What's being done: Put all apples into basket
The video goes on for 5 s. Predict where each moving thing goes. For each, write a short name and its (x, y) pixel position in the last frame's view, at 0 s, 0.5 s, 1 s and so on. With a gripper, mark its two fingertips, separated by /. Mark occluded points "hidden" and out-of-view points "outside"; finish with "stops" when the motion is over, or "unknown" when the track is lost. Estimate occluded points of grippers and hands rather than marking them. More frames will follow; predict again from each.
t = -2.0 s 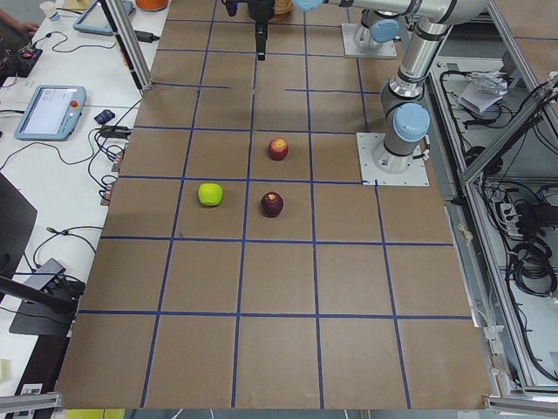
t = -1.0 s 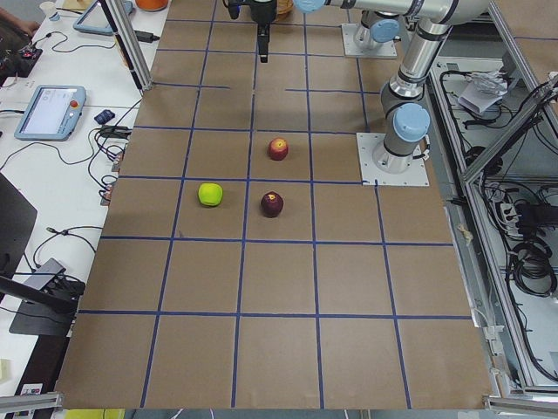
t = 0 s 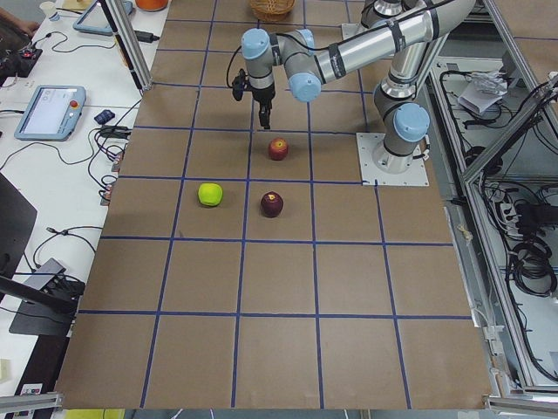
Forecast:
red-yellow apple: (278, 149) (278, 149) (278, 149) (274, 134) (268, 113) (263, 92) (258, 76) (255, 77) (253, 81) stops
robot's left gripper: (268, 129)/(270, 110) (272, 144)/(274, 126) (275, 153)/(277, 134) (277, 157)/(278, 140) (272, 146)/(272, 132) (260, 97)/(260, 83) (255, 83)/(255, 70) (253, 89)/(253, 76) (245, 88)/(245, 72) (245, 113)/(247, 98) (252, 165)/(256, 146)
robot's right gripper: outside outside outside outside outside outside outside outside outside (246, 37)/(248, 24) (245, 76)/(249, 63)

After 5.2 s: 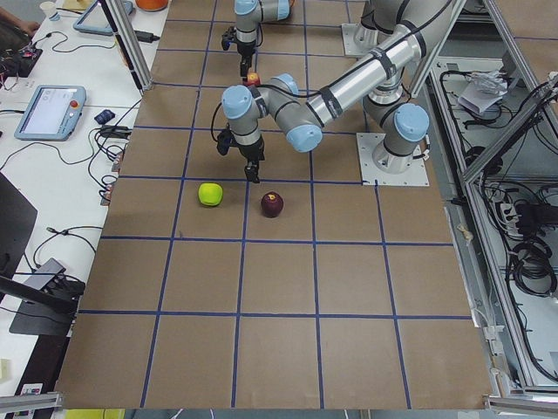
red-yellow apple: (252, 83) (252, 83) (252, 82) (246, 57) (250, 20) hidden hidden hidden hidden hidden hidden
dark red apple: (272, 204) (272, 204) (272, 204) (273, 200) (263, 169) (253, 132) (248, 100) (245, 78) (245, 81) (245, 83) hidden
robot's left gripper: (256, 179)/(261, 158) (269, 205)/(273, 183) (268, 213)/(272, 191) (269, 210)/(272, 191) (263, 190)/(267, 172) (247, 123)/(249, 107) (243, 88)/(242, 73) (244, 89)/(242, 75) (245, 92)/(243, 76) (237, 90)/(236, 73) (222, 127)/(225, 107)
robot's right gripper: (246, 81)/(250, 68) (247, 91)/(250, 78) (248, 91)/(250, 81) (241, 71)/(244, 61) (245, 22)/(246, 12) outside outside outside outside outside (247, 14)/(245, 4)

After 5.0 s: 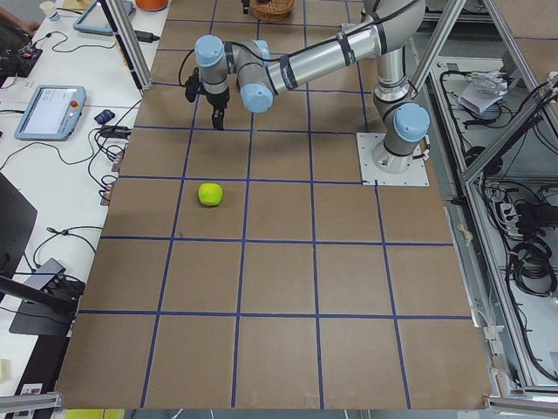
dark red apple: hidden hidden (245, 83) (245, 83) (245, 83) (244, 80) (242, 71) (239, 32) (238, 10) hidden hidden
green apple: (210, 194) (210, 194) (210, 194) (210, 194) (210, 194) (207, 183) (206, 166) (217, 119) (227, 92) (234, 88) (241, 83)
robot's left gripper: (221, 130)/(224, 110) (218, 184)/(224, 161) (212, 200)/(219, 177) (210, 205)/(217, 182) (213, 206)/(217, 184) (205, 202)/(209, 184) (205, 177)/(208, 160) (219, 130)/(219, 114) (237, 88)/(234, 75) (246, 82)/(244, 71) (248, 88)/(247, 77)
robot's right gripper: (246, 16)/(244, 6) (238, 46)/(240, 35) (244, 68)/(249, 56) (244, 79)/(249, 67) (243, 89)/(248, 77) (243, 95)/(248, 83) (240, 84)/(244, 73) (232, 43)/(236, 33) (246, 6)/outside outside (265, 3)/outside

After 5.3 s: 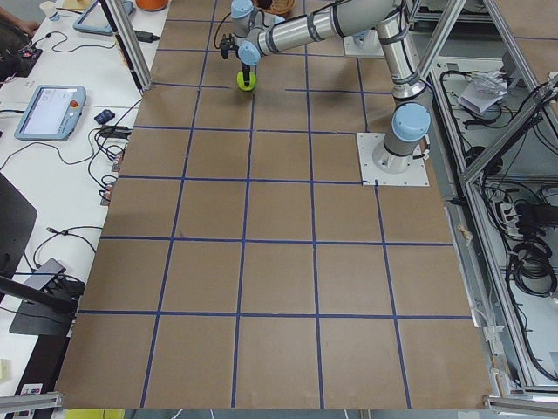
green apple: (246, 80) (246, 80) (246, 80) (246, 80) (245, 70) (243, 53) (241, 37) hidden hidden hidden hidden
robot's left gripper: (247, 85)/(246, 72) (241, 74)/(240, 58) (249, 69)/(250, 53) (265, 70)/(265, 52) (267, 68)/(266, 50) stops
robot's right gripper: (268, 1)/outside outside (252, 26)/(251, 15) (245, 66)/(244, 54) (246, 84)/(245, 71) (246, 90)/(244, 78) (239, 59)/(238, 49) (246, 23)/(247, 14) (261, 6)/outside (265, 3)/outside outside

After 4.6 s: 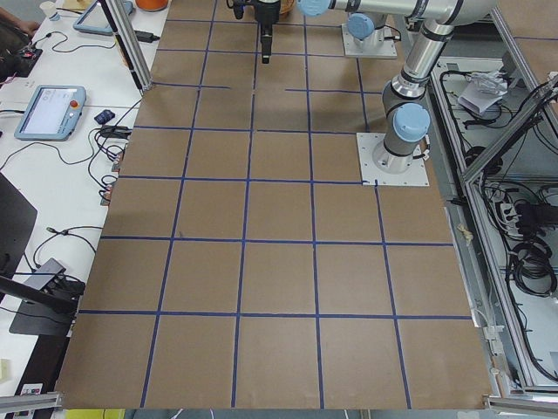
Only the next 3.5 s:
robot's right gripper: (265, 3)/outside outside outside outside outside stops

